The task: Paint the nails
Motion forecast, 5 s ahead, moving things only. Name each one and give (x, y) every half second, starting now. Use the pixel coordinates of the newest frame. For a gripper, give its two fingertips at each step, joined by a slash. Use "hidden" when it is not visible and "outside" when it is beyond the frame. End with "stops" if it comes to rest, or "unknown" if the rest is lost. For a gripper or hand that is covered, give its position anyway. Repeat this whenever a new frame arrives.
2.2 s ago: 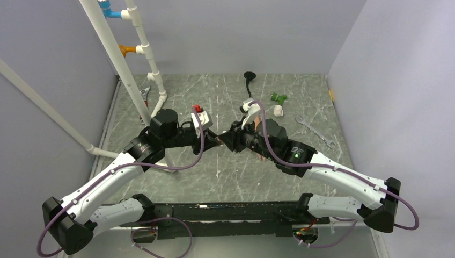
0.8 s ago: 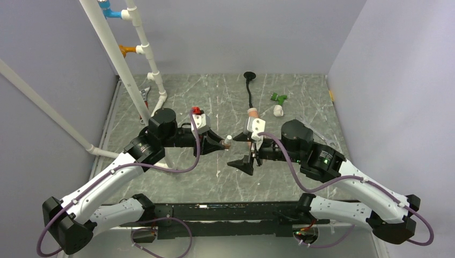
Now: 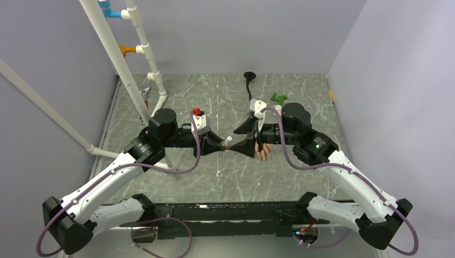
nail polish bottle with white cap: (227, 143) (227, 143) (227, 145) (226, 143) (225, 142) (223, 140) (222, 138) (222, 134) (226, 139) (230, 148) (230, 148)
robot's left gripper: (225, 144)/(225, 148) (225, 144)/(225, 148) (225, 144)/(226, 149) (224, 143)/(225, 147) (224, 141)/(225, 145) (221, 139)/(222, 143) (220, 137)/(221, 141) (220, 135)/(221, 139) (224, 141)/(225, 145) (227, 148)/(227, 152) (227, 149)/(227, 153)
robot's right gripper: (230, 147)/(233, 132) (226, 149)/(227, 136) (226, 142)/(227, 139) (226, 140)/(227, 137) (226, 138)/(227, 135) (223, 135)/(225, 133) (222, 133)/(225, 131) (224, 130)/(237, 122) (235, 135)/(244, 121) (233, 155)/(236, 138) (229, 152)/(231, 140)

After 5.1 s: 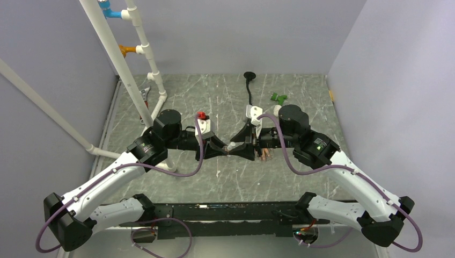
nail polish bottle with white cap: (230, 148) (230, 148) (228, 148) (226, 144) (224, 141) (223, 136) (223, 134) (225, 140) (227, 147) stops
robot's left gripper: (227, 149)/(227, 153) (227, 149)/(227, 153) (227, 149)/(227, 153) (225, 144)/(226, 148) (222, 140)/(223, 144) (222, 138)/(223, 142) (220, 135)/(222, 139) (221, 138)/(222, 142) (224, 148)/(224, 153) stops
robot's right gripper: (229, 152)/(230, 141) (228, 150)/(229, 142) (228, 147)/(228, 145) (226, 142)/(227, 140) (223, 136)/(224, 135) (221, 139)/(227, 132) (222, 140)/(231, 127) (234, 162)/(239, 145) (231, 160)/(234, 146) (228, 156)/(229, 146) (224, 155)/(225, 149)

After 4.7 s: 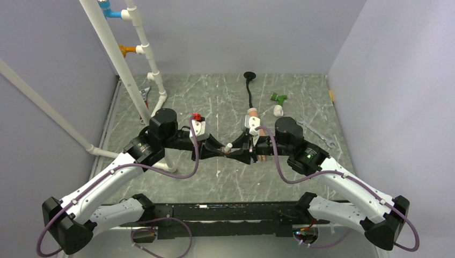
nail polish bottle with white cap: (227, 148) (226, 149) (225, 150) (233, 140) (241, 142) (245, 149) hidden hidden hidden hidden (242, 160)
robot's left gripper: (225, 150)/(224, 154) (224, 150)/(224, 154) (223, 134)/(225, 158) (217, 124)/(224, 147) (208, 116)/(222, 133) (207, 116)/(222, 131) (209, 118)/(224, 135) stops
robot's right gripper: (226, 155)/(227, 147) (224, 155)/(224, 150) (224, 155)/(224, 150) (231, 141)/(234, 137) (241, 148)/(245, 145) (245, 159)/(249, 157) (243, 160)/(247, 158) (241, 161)/(245, 160) (236, 165)/(251, 158) (239, 147)/(258, 141) (255, 135)/(276, 134)

